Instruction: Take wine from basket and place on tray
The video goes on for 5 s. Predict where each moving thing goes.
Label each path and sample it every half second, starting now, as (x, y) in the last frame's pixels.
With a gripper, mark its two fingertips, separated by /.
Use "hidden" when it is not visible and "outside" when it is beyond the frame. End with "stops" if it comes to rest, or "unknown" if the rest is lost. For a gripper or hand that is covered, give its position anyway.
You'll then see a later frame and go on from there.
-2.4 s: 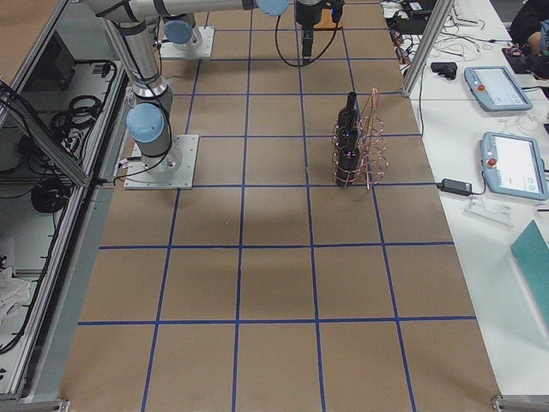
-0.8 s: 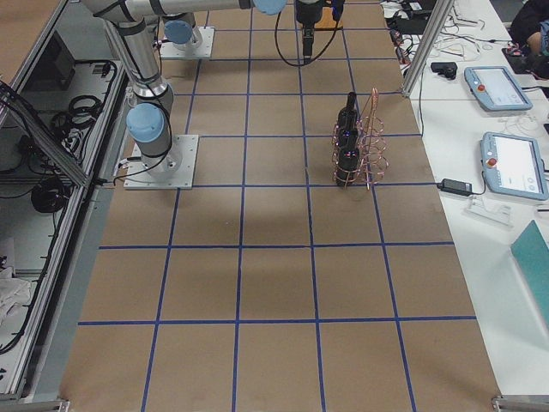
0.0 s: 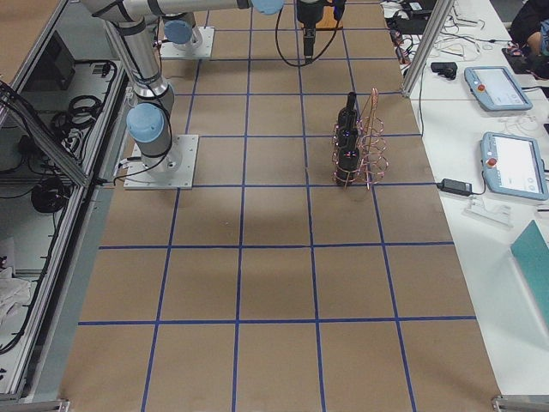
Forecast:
dark wine bottle: (347, 142) (347, 142) (347, 142) (347, 142) (347, 142) (347, 142) (347, 142) (347, 142) (348, 136) (348, 129) (343, 121)
robot's right gripper: (310, 45)/(309, 63) (320, 66)/(323, 85) (338, 95)/(342, 114) (346, 102)/(348, 121) (349, 105)/(351, 123) (352, 107)/(355, 125) (352, 112)/(354, 126) (348, 116)/(349, 123) (348, 113)/(349, 120) (349, 108)/(351, 115) (349, 96)/(351, 102)

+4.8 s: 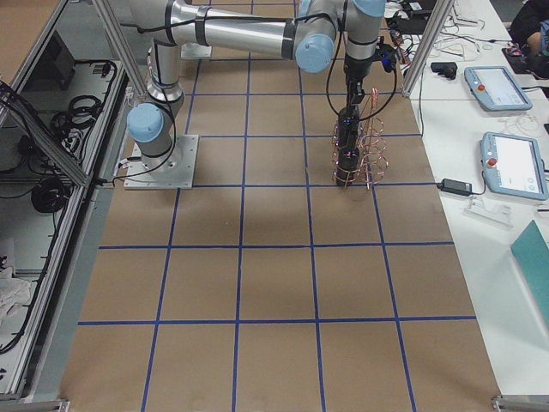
dark wine bottle: (348, 125) (336, 114) (323, 101) (310, 84) (296, 67) (288, 64) (281, 65) (274, 66) (270, 69) stops
robot's right gripper: (350, 102)/(352, 109) (342, 86)/(344, 93) (324, 67)/(327, 74) (313, 44)/(314, 50) (299, 36)/(299, 41) (286, 35)/(286, 40) (278, 37)/(278, 43) (275, 40)/(274, 45) (271, 42)/(270, 47) (271, 42)/(270, 47) (276, 29)/(274, 43)

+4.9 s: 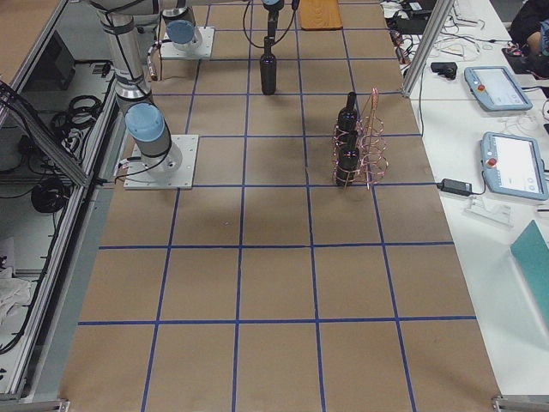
robot's left gripper: outside outside outside/(280, 4) (271, 20)/(273, 33) (272, 38)/(273, 51) (270, 38)/(271, 51) (266, 41)/(266, 53) (266, 42)/(267, 52) (266, 44)/(266, 52) (266, 44)/(266, 49) (274, 28)/(274, 32)
robot's right gripper: (275, 31)/(272, 44) (299, 24)/(298, 39) (321, 44)/(320, 60) (322, 57)/(323, 74) (316, 55)/(315, 72) (310, 53)/(310, 70) stops

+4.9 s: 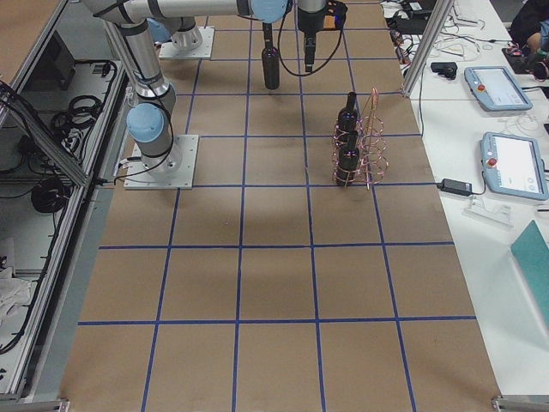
dark wine bottle: (271, 64) hidden hidden hidden hidden hidden (318, 4) stops
robot's left gripper: (272, 31)/(272, 36) outside/(290, 3) outside outside outside outside outside outside outside outside outside
robot's right gripper: (309, 53)/(309, 71) (309, 53)/(309, 71) (310, 53)/(310, 71) (312, 53)/(311, 70) (311, 53)/(311, 71) (311, 53)/(311, 70) (307, 39)/(307, 58) (303, 39)/(304, 56) (301, 45)/(302, 62) stops

